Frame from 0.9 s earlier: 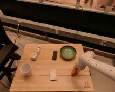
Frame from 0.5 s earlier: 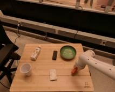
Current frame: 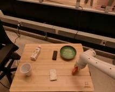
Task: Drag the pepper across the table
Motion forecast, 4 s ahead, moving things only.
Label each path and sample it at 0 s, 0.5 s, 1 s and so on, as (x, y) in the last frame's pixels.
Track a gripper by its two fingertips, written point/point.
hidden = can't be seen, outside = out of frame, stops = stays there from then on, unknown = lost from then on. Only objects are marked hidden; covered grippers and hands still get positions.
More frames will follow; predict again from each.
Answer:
red pepper: (75, 71) (75, 70) (76, 69) (77, 68) (78, 68) (78, 67) (78, 66) (79, 66) (79, 66)
robot gripper: (73, 69)/(77, 72) (74, 69)/(78, 71) (75, 68)/(78, 70) (76, 67)/(79, 69) (76, 67)/(80, 69) (77, 66)/(80, 68) (77, 65)/(80, 67) (77, 65)/(81, 67) (78, 64)/(81, 66)

